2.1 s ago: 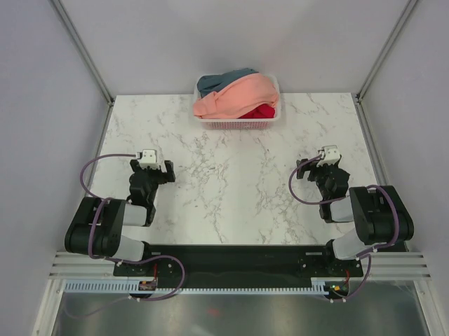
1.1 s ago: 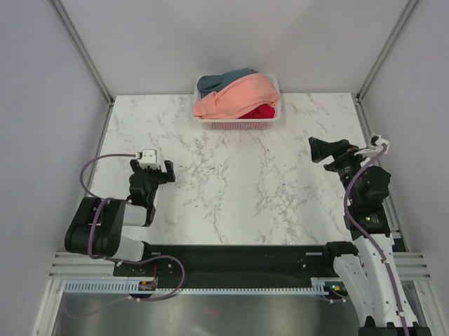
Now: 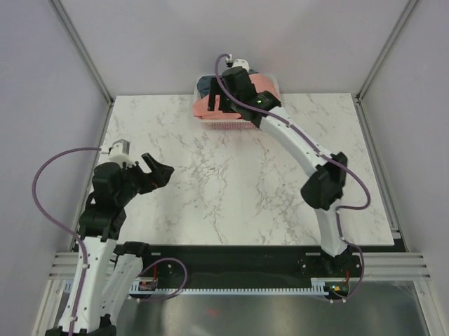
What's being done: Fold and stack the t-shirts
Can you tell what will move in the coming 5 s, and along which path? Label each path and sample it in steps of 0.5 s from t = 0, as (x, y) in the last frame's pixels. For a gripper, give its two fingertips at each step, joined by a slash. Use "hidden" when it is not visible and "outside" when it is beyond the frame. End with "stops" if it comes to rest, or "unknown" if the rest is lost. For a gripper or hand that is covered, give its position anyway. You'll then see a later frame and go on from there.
salmon pink t-shirt: (237, 97) (237, 97) (227, 94) (223, 138) (241, 220) stops
white plastic basket: (237, 103) (237, 103) (231, 106) (222, 111) (224, 110) (223, 110) (221, 110) (221, 110) (224, 110) (225, 110) (217, 109)
blue-grey t-shirt: (226, 83) (226, 83) (226, 87) (225, 93) (223, 94) (222, 94) (219, 94) (219, 94) (222, 94) (223, 94) (215, 92)
red t-shirt: (255, 111) (255, 111) (246, 115) (231, 124) (234, 128) (232, 128) (228, 128) (231, 128) (236, 128) (238, 128) (232, 126)
robot's left gripper: (153, 174)/(172, 167) (160, 178)/(179, 173) (160, 178)/(179, 173) (158, 179)/(178, 171) (176, 150)/(196, 142) (184, 112)/(199, 106) (168, 115)/(185, 108) (161, 121)/(173, 116) (162, 128)/(174, 122) (167, 119)/(179, 113) (185, 118)/(185, 117)
robot's right gripper: (211, 102)/(233, 103) (209, 108)/(218, 109) (205, 94)/(205, 94) (306, 94)/(334, 104) (270, 185)/(293, 190) (261, 194)/(284, 196) (264, 196)/(287, 198) (266, 200)/(289, 202) (271, 204)/(293, 206) stops

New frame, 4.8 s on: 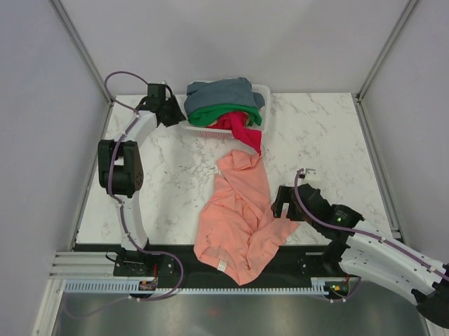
salmon pink t-shirt: (241, 220) (241, 220) (241, 220) (241, 220) (241, 220) (238, 221) (221, 223) (213, 224) (213, 224) (213, 224) (230, 210)
white plastic basket: (225, 110) (201, 106) (136, 111) (135, 111) (132, 113) (121, 123) (125, 124) stops
blue-grey t-shirt: (223, 94) (199, 90) (134, 94) (130, 95) (128, 97) (124, 107) (129, 110) stops
green t-shirt: (224, 112) (202, 108) (137, 113) (135, 113) (132, 115) (120, 126) (123, 129) stops
red t-shirt: (239, 128) (219, 120) (153, 124) (152, 124) (148, 128) (131, 146) stops
robot's left gripper: (179, 122)/(185, 119) (161, 119)/(162, 118) (89, 124)/(106, 110) (152, 99)/(174, 91) (175, 124)/(194, 122) (150, 150)/(170, 142) (168, 180)/(190, 175) (164, 183)/(186, 178) (168, 183)/(190, 180) (171, 183)/(192, 181) (172, 185)/(192, 182)
robot's right gripper: (272, 207)/(295, 208) (271, 208)/(294, 209) (270, 210)/(292, 210) (267, 213)/(289, 213) (268, 214)/(290, 216) (269, 217)/(291, 222) (236, 250)/(242, 250) (213, 198)/(238, 197) (226, 166)/(244, 166) (238, 173)/(238, 173) (294, 150)/(294, 150)

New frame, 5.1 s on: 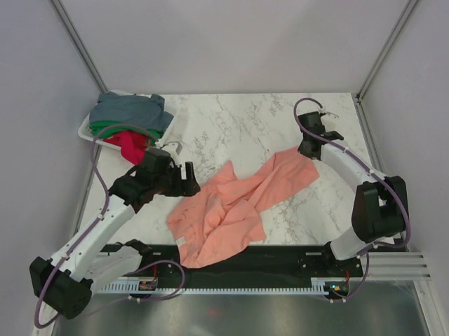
salmon pink t-shirt: (236, 205) (237, 205) (237, 205) (237, 205) (240, 204) (249, 191) (249, 182) (271, 183) (247, 172) (248, 176) (248, 176)
robot's left gripper: (180, 188)/(199, 188) (234, 226)/(250, 238) (250, 232)/(267, 246) (257, 234)/(273, 249) (262, 239)/(262, 239) (229, 188)/(229, 188) (158, 126)/(158, 126) (197, 61)/(197, 61) (190, 95)/(211, 101) (182, 136)/(204, 139) (195, 136)/(215, 137)
robot's right gripper: (309, 153)/(309, 153) (317, 178)/(317, 178) (316, 180)/(316, 180) (313, 180)/(313, 180) (312, 180)/(312, 180) (336, 155)/(336, 155) outside (377, 113)/(377, 113) (353, 125)/(372, 146) (288, 151)/(307, 162) (286, 134)/(303, 145)

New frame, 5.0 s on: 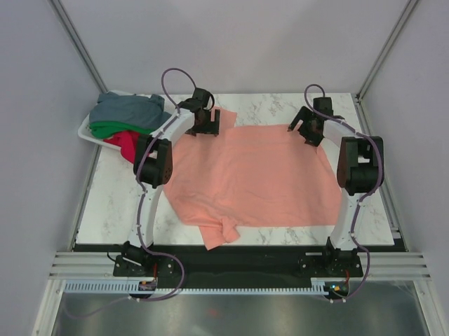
salmon pink t-shirt: (248, 176) (257, 165) (257, 165) (257, 165) (257, 165) (257, 165) (257, 165) (257, 165) (257, 165) (255, 166) (253, 169)
robot's left gripper: (197, 135)/(216, 135) (205, 120)/(223, 115) (239, 164)/(223, 176) (215, 179)/(177, 186) (187, 176)/(141, 182) (218, 191)/(220, 182) (184, 242)/(203, 234) (195, 249)/(213, 243) (217, 243)/(217, 243) (215, 235)/(215, 235) (195, 224)/(195, 224)
robot's right gripper: (290, 131)/(307, 142) (300, 122)/(317, 134) (288, 158)/(308, 168) (352, 191)/(363, 213) (349, 199)/(356, 222) (349, 202)/(351, 208) (346, 203)/(346, 203) (342, 204)/(342, 204) stops

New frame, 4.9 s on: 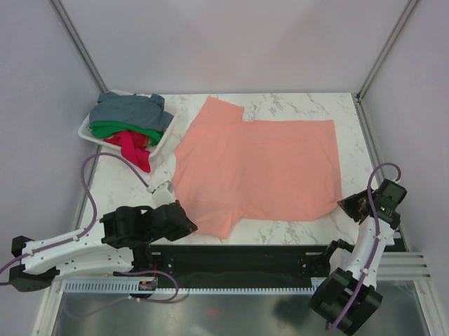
salmon pink t-shirt: (253, 169) (255, 163) (257, 157) (257, 153) (257, 150) (257, 150) (257, 150) (257, 150) (258, 155) (260, 171) (262, 182)
robot's left gripper: (196, 227)/(196, 227) (193, 194)/(193, 194) (201, 154)/(201, 154) (194, 149)/(194, 149) (187, 143)/(202, 139) (168, 161)/(189, 153) (170, 194)/(188, 181) (173, 188)/(188, 175) (180, 176)/(180, 176) (175, 193)/(175, 193) (172, 214)/(183, 204)
robot's right gripper: (339, 202)/(339, 202) (346, 192)/(346, 192) (343, 179)/(343, 179) (340, 174)/(340, 174) (338, 158)/(345, 170) (350, 163)/(360, 183) (345, 183)/(351, 197) (346, 180)/(347, 184) (347, 184)/(347, 184) (360, 198)/(360, 198) (357, 198)/(360, 221)

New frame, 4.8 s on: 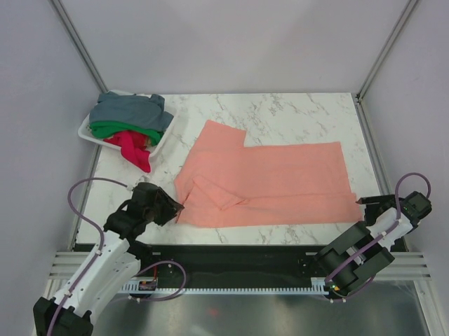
robot's left gripper: (175, 213)/(182, 207) (179, 151)/(196, 143) (206, 113)/(221, 110) (201, 123)/(215, 120) (209, 123)/(214, 122) (211, 129)/(211, 129) (214, 133)/(214, 133) (213, 136)/(213, 136) (213, 136)/(213, 136) (213, 136)/(213, 136) (204, 133)/(204, 133)
robot's right gripper: (358, 202)/(360, 220) (353, 185)/(360, 207) (330, 162)/(348, 177) (309, 168)/(330, 179) (307, 169)/(329, 180) (310, 149)/(331, 160) (327, 139)/(341, 149) (334, 132)/(346, 140) (338, 141)/(341, 142) (338, 147)/(338, 147) (339, 146)/(339, 146)

